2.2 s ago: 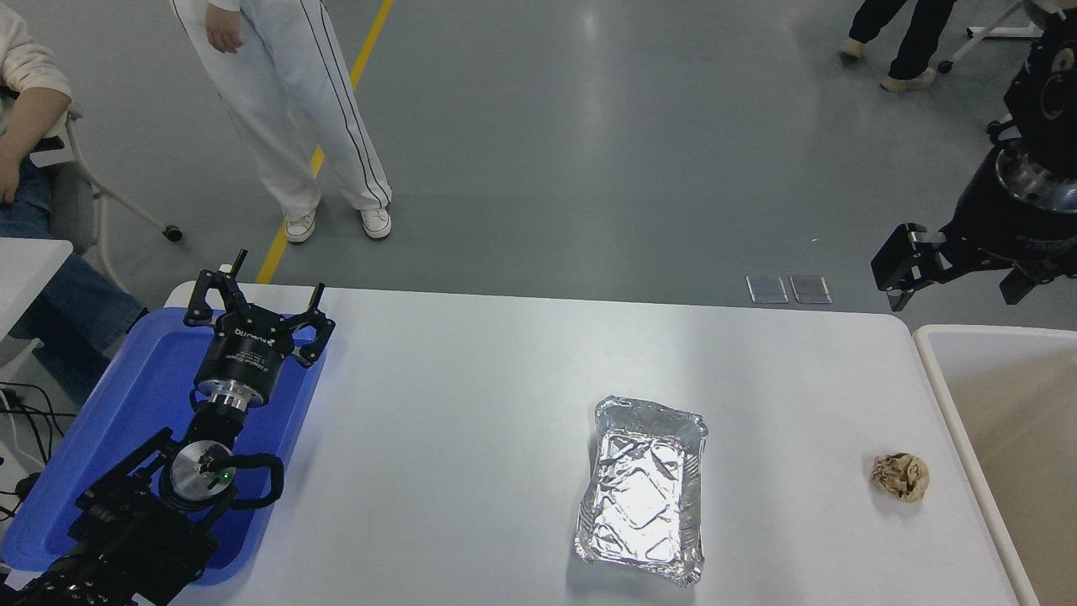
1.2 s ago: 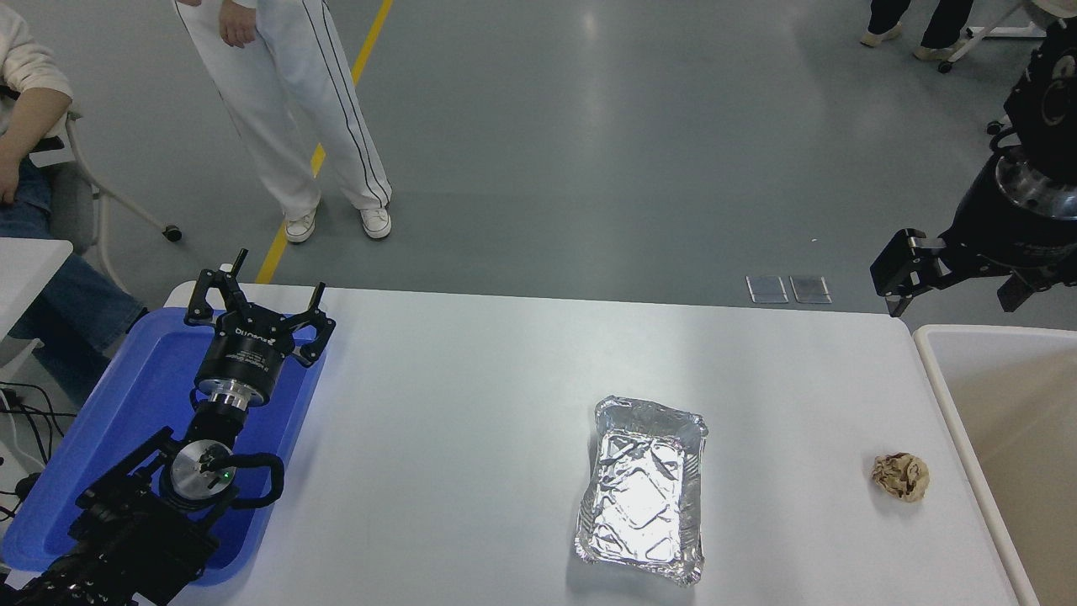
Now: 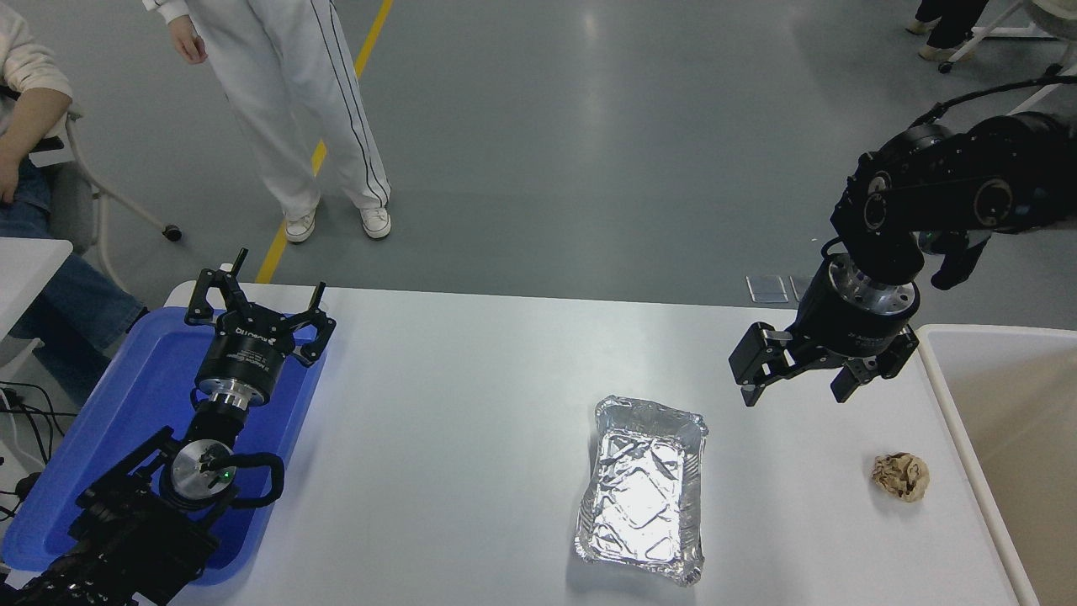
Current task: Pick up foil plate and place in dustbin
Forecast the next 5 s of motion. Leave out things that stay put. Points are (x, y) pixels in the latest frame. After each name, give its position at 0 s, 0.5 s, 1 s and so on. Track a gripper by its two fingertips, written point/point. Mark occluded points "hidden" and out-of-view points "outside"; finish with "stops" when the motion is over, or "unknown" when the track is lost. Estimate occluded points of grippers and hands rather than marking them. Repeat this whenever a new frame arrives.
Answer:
silver foil tray: (643, 488) (643, 488) (643, 488) (643, 488) (643, 489) (643, 490) (636, 496) (663, 484) (724, 438) (784, 340) (820, 270)
robot's right gripper: (745, 401)/(826, 400) (716, 423)/(786, 429) (700, 464)/(765, 471) (676, 482)/(738, 496) (680, 485)/(733, 500) (687, 506)/(696, 509) (684, 530)/(684, 530) (721, 519)/(721, 519) (797, 456)/(797, 456) (862, 354)/(862, 354) (895, 278)/(895, 278)

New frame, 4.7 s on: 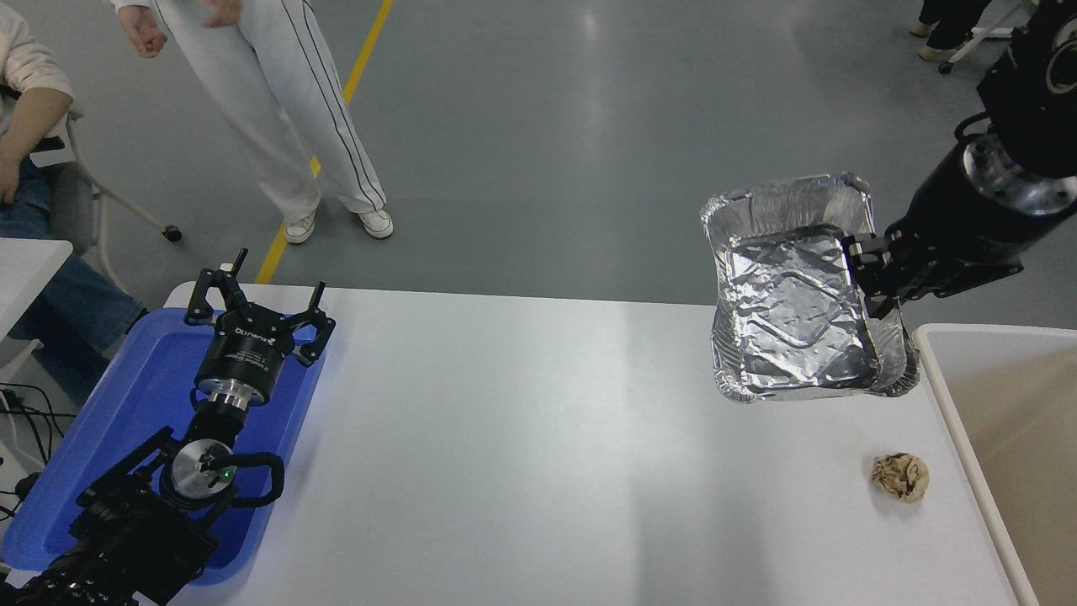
silver foil tray: (806, 290) (829, 256) (993, 282) hidden hidden hidden (1070, 423) (1074, 434) (1075, 453) (1072, 458) hidden
robot's right gripper: (880, 308)/(880, 308) (932, 277)/(932, 277) outside outside outside outside outside outside outside outside outside

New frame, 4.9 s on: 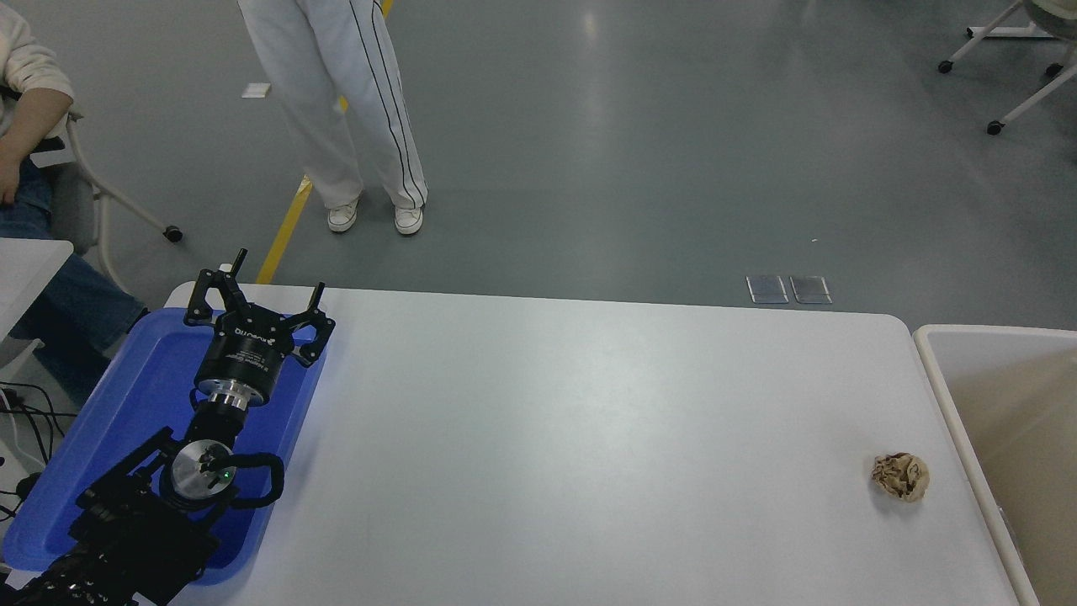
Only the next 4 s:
robot's right gripper: outside outside outside outside outside (1055, 555)/outside (1066, 484)/outside (961, 337)/(1067, 344) (852, 287)/(950, 286)

